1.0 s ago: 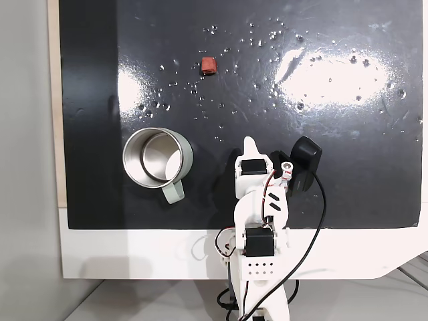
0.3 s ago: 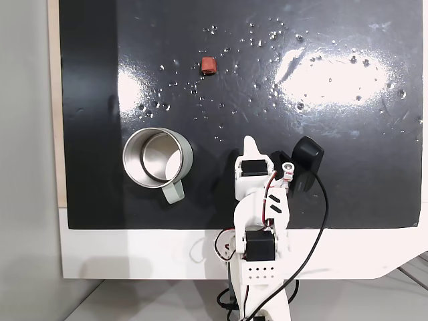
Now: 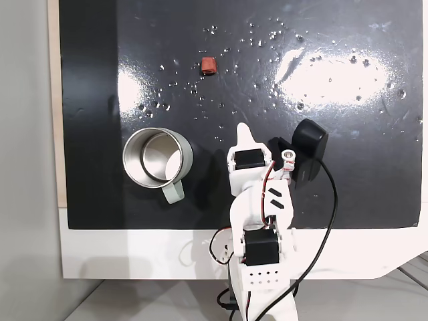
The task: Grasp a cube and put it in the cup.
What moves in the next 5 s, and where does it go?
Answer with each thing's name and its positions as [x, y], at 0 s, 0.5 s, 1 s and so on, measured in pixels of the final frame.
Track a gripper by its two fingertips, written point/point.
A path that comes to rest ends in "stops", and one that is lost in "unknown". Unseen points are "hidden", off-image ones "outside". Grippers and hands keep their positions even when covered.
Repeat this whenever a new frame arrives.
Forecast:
gripper: [243, 123]/[243, 123] [231, 89]/[231, 89] [210, 86]/[210, 85] [200, 71]/[200, 71] [200, 69]/[200, 69] [203, 66]/[208, 41] [205, 68]/[210, 41] [209, 73]/[213, 48] [209, 74]/[212, 56] [210, 74]/[211, 68] [206, 56]/[207, 49]

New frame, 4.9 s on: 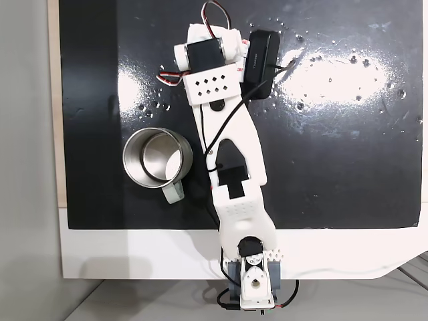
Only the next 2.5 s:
gripper: [207, 60]/[208, 53] [209, 47]/[210, 39] [169, 92]/[167, 86] [159, 152]/[155, 147] [161, 158]/[154, 150] [163, 166]/[146, 147]

